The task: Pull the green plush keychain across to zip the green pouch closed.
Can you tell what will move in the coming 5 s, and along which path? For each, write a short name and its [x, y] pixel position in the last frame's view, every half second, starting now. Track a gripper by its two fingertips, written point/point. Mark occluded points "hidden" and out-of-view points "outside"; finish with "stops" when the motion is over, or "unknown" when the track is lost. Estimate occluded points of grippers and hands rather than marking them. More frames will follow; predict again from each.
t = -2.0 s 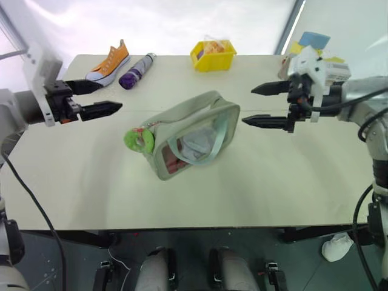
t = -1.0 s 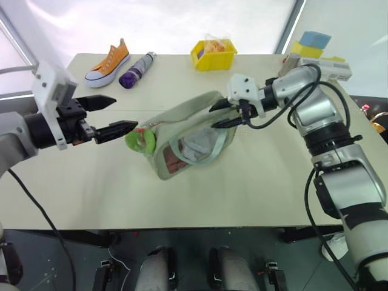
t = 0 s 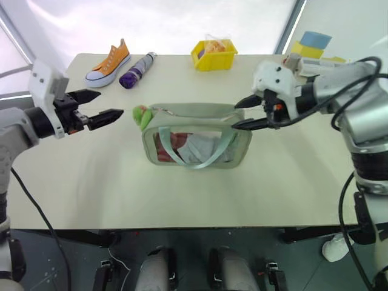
green pouch: [196, 135] [196, 137] [195, 135] [193, 134] [193, 133] [192, 132] [191, 135] [190, 136] [190, 141] stops
green plush keychain: [143, 117] [142, 119] [145, 113] [176, 105] [167, 94] [172, 99] [171, 102] [170, 105] [173, 118] [170, 125] [167, 123]
left gripper: [101, 93]/[124, 111] [121, 102]/[141, 118] [141, 105]/[145, 112] [172, 98]/[175, 101] [137, 96]/[149, 117] [145, 108]/[159, 130] [133, 82]/[153, 102] [141, 76]/[157, 98] [157, 90]/[162, 118] [166, 104]/[165, 132] [169, 119]/[166, 122]
right gripper: [234, 107]/[231, 127] [236, 128]/[230, 138] [235, 127]/[229, 137] [232, 123]/[225, 132] [231, 121]/[224, 129] [230, 119]/[223, 128] [229, 135]/[222, 144] [229, 142]/[222, 152] [229, 132]/[223, 141] [227, 129]/[221, 138] [226, 127]/[219, 136]

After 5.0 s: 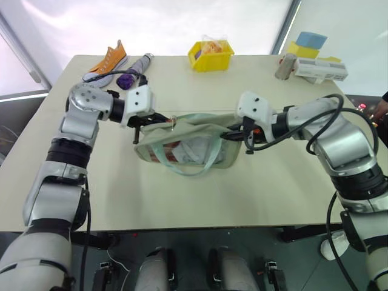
green pouch: [189, 141] [188, 133] [188, 131] [186, 130] [188, 131] stops
green plush keychain: [167, 123] [178, 82] [180, 105] [176, 135] [174, 136] [177, 136] [177, 136] [177, 137] [169, 136] stops
left gripper: [169, 119]/[166, 122] [171, 79]/[170, 86] [171, 93]/[170, 104] [163, 78]/[162, 107] [157, 90]/[157, 111] [153, 107]/[155, 120] [150, 121]/[153, 127] stops
right gripper: [226, 127]/[219, 136] [225, 119]/[219, 128] [224, 117]/[217, 125] [222, 116]/[216, 124] [223, 115]/[216, 126] [223, 114]/[215, 129] [231, 110]/[224, 131] [202, 126]/[192, 143] [180, 130]/[167, 144] [188, 131]/[175, 144] [185, 132]/[171, 145]

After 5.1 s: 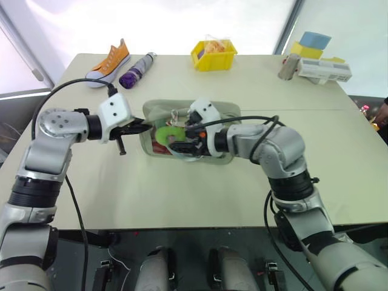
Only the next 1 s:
green plush keychain: [170, 136] [170, 132] [227, 101]
right gripper: [182, 132]/[168, 145] [182, 132]/[178, 137] [239, 89]/[236, 96]

